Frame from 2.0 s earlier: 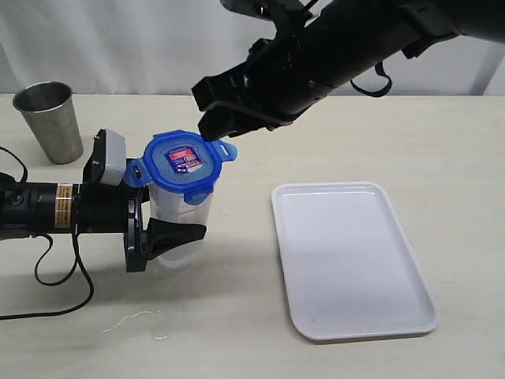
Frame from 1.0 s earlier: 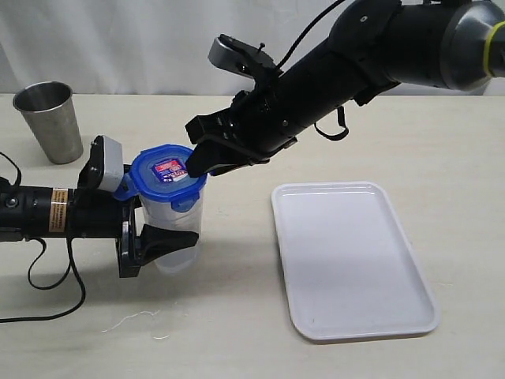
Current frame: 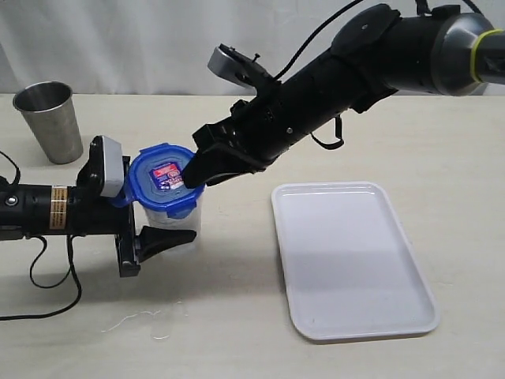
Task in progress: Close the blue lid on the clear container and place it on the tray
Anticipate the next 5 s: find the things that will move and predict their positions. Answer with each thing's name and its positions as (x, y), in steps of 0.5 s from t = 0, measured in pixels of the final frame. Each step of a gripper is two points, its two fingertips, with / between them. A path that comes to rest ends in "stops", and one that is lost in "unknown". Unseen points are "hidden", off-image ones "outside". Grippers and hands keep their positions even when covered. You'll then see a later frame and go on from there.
clear plastic container: (171, 202) (175, 191) (175, 198) (174, 203) (172, 207) (172, 212) (172, 218) (175, 205) (171, 184) stops
blue snap lid: (165, 178) (179, 181) (181, 197) (181, 205) (180, 216) (184, 225) (187, 233) (188, 208) (176, 163) (176, 163) (187, 163)
left gripper: (196, 235)/(190, 182) (197, 226)/(192, 166) (192, 231)/(189, 168) (189, 235)/(189, 171) (186, 241)/(186, 176) (185, 245)/(187, 181) (183, 250)/(187, 186) (189, 235)/(187, 171) (198, 205)/(185, 154) stops
right gripper: (188, 187)/(182, 177) (216, 198)/(209, 188) (173, 172)/(166, 167) (180, 205)/(174, 200) (179, 208)/(173, 203) (183, 217)/(176, 213) (187, 227)/(180, 223) (198, 223)/(190, 220) (166, 129)/(160, 122) (157, 179)/(151, 173) (191, 168)/(185, 163)

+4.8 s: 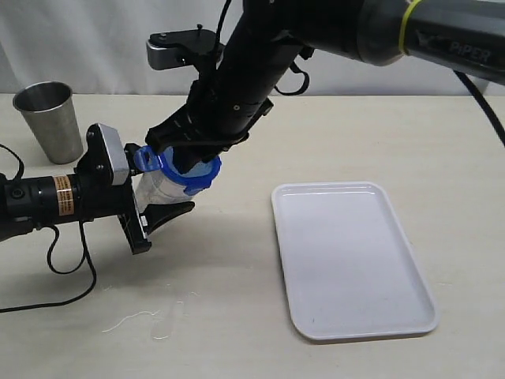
clear plastic container: (171, 185) (173, 183) (175, 182) (175, 180) (174, 183) (174, 182) (174, 182) (175, 177) (177, 170) (201, 167) (238, 170)
blue snap lid: (185, 163) (190, 163) (193, 161) (194, 158) (195, 162) (198, 161) (197, 162) (195, 154) (195, 138) (224, 138) (276, 166)
left gripper: (195, 205)/(182, 155) (197, 209)/(184, 159) (199, 209)/(185, 158) (199, 206)/(185, 156) (196, 209)/(184, 158) (194, 207)/(182, 157) (191, 207)/(180, 158) (198, 202)/(185, 154) (204, 191)/(187, 149) (222, 189)/(206, 149) (247, 201)/(238, 145)
right gripper: (183, 173)/(177, 167) (203, 161)/(197, 156) (211, 148)/(204, 144) (165, 149)/(158, 144) (161, 173)/(154, 168) (163, 176)/(156, 171) (172, 179)/(164, 174) (164, 110)/(153, 109) (256, 106)/(241, 64) outside outside

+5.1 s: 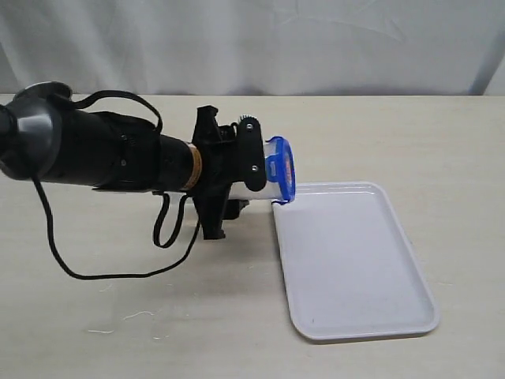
clear plastic container: (241, 171) (259, 152) (288, 167) (310, 187) (323, 200) (363, 173) (384, 160) (364, 178) (352, 195) (351, 204) (347, 209)
blue snap lid: (281, 170) (308, 177) (339, 203) (362, 225) (378, 237) (408, 157) (419, 109) (391, 134) (371, 154) (363, 163) (352, 168)
left gripper: (249, 202)/(241, 144) (263, 180)/(277, 142) (290, 193)/(311, 161) (312, 213)/(332, 180) (325, 226)/(345, 190) (385, 195)/(375, 153) (418, 179)/(390, 134) (393, 201)/(371, 155) (375, 217)/(360, 172) (373, 222)/(360, 178) (372, 225)/(360, 183)
right gripper: outside outside outside outside outside outside outside outside (367, 187)/(361, 172) (334, 166)/(329, 152) (327, 173)/(322, 158)

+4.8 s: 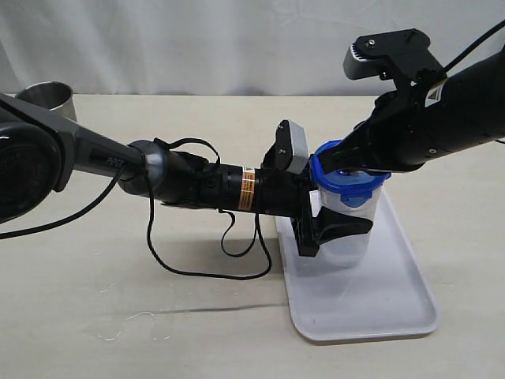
left gripper: (372, 224)/(360, 182) (371, 228)/(360, 184) (371, 229)/(361, 186) (373, 230)/(359, 177) (333, 230)/(324, 174) (303, 199)/(300, 172) (272, 171)/(273, 164) (236, 151)/(235, 135) (201, 131)/(197, 106) (159, 122)/(155, 85) (88, 158)/(97, 94)
right gripper: (324, 172)/(319, 157) (333, 173)/(328, 158) (339, 174)/(333, 159) (341, 177)/(335, 162) (341, 177)/(335, 162) (340, 176)/(335, 161) (340, 175)/(335, 159) outside outside outside outside

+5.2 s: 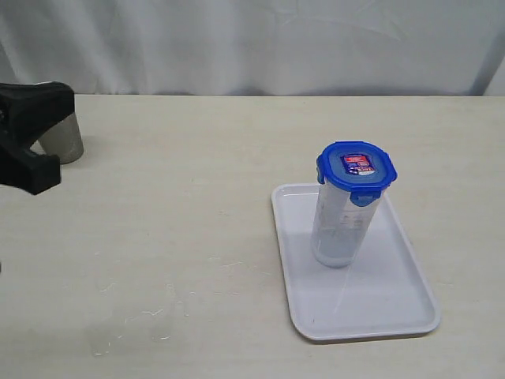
left gripper: (60, 172)/(73, 98) (40, 145)/(41, 113) (52, 148)/(47, 129) (66, 160)/(61, 140) outside outside outside outside outside outside outside

